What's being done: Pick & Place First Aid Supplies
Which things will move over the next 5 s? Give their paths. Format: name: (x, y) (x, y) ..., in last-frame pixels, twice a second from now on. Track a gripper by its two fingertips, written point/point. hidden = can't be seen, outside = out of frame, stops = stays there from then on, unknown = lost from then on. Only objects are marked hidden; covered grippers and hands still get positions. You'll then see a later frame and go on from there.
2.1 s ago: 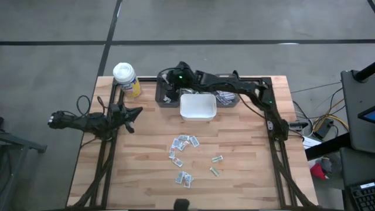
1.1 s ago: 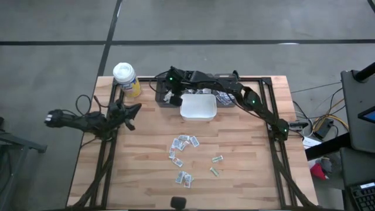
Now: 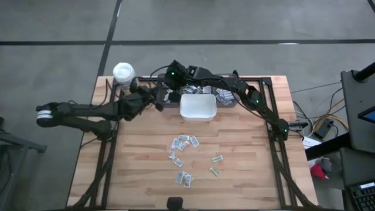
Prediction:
robot's left gripper: (159, 86)/(159, 86) (158, 86)/(158, 86) (165, 91)/(165, 91) (163, 85)/(163, 85) (166, 81)/(166, 81) (165, 80)/(165, 80) (164, 81)/(165, 82) (163, 82)/(165, 84) (164, 81)/(166, 82) (164, 81)/(166, 82) (168, 81)/(169, 81)

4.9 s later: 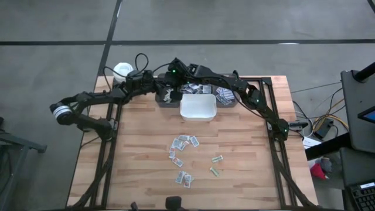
robot's left gripper: (168, 81)/(169, 81) (168, 80)/(168, 80) (167, 81)/(167, 81) (170, 87)/(170, 87) (170, 89)/(170, 89) (169, 89)/(171, 92) (164, 80)/(166, 84) (162, 86)/(164, 90) (158, 98)/(159, 102) (157, 101)/(158, 106) (157, 101)/(158, 106)
robot's right gripper: (168, 85)/(168, 85) (169, 83)/(169, 83) (180, 82)/(181, 78) (185, 85)/(187, 80) (188, 76)/(190, 72) (191, 75)/(193, 71) (207, 89)/(209, 87) (221, 127)/(221, 125) (221, 154)/(221, 151) (221, 158)/(221, 153) (222, 159)/(222, 154)

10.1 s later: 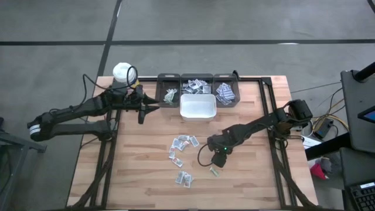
robot's left gripper: (158, 101)/(159, 105) (158, 100)/(159, 105) (158, 100)/(159, 105) (158, 101)/(159, 105) (158, 100)/(159, 105) (158, 100)/(159, 105) (158, 100)/(159, 105) (158, 101)/(159, 105) (163, 106)/(163, 110) (175, 111)/(174, 114) (181, 109)/(181, 113)
robot's right gripper: (219, 159)/(222, 154) (219, 159)/(223, 154) (218, 159)/(221, 154) (218, 159)/(222, 154) (218, 160)/(223, 156) (219, 160)/(222, 157) (219, 160)/(220, 159) (218, 159)/(218, 159) (206, 148)/(206, 148) (191, 120)/(191, 120) (190, 108)/(190, 108)

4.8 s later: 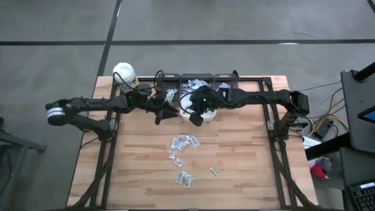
robot's left gripper: (179, 111)/(178, 114) (184, 108)/(185, 111) (188, 108)/(189, 111) (188, 107)/(189, 110) (188, 108)/(189, 109) (188, 109)/(188, 109) (176, 93)/(176, 93) (171, 92)/(171, 92) (169, 87)/(172, 91) (165, 87)/(168, 91) (165, 101)/(166, 105)
robot's right gripper: (189, 109)/(189, 109) (190, 108)/(190, 108) (191, 109)/(191, 109) (191, 110)/(191, 110) (189, 109)/(189, 109) (191, 111)/(191, 110) (203, 117)/(205, 113) (205, 117)/(205, 114) (204, 118)/(205, 115) (213, 148)/(212, 146) (215, 168)/(215, 166)

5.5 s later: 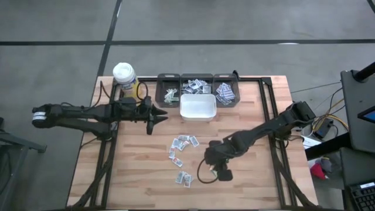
small green packet: (214, 172) hidden hidden hidden hidden hidden hidden hidden (182, 112) stops
robot's left gripper: (167, 112)/(167, 116) (167, 111)/(168, 115) (167, 111)/(168, 116) (167, 112)/(168, 116) (167, 112)/(168, 116) (167, 112)/(168, 116) (171, 112)/(172, 116) (179, 113)/(180, 117) (183, 111)/(184, 115) (186, 110)/(187, 113) (185, 113)/(185, 113)
robot's right gripper: (214, 171)/(213, 166) (211, 172)/(210, 168) (212, 171)/(212, 167) (213, 167)/(213, 165) (213, 162)/(213, 162) (209, 151)/(209, 151) (191, 124)/(191, 123) (185, 110)/(185, 110) stops

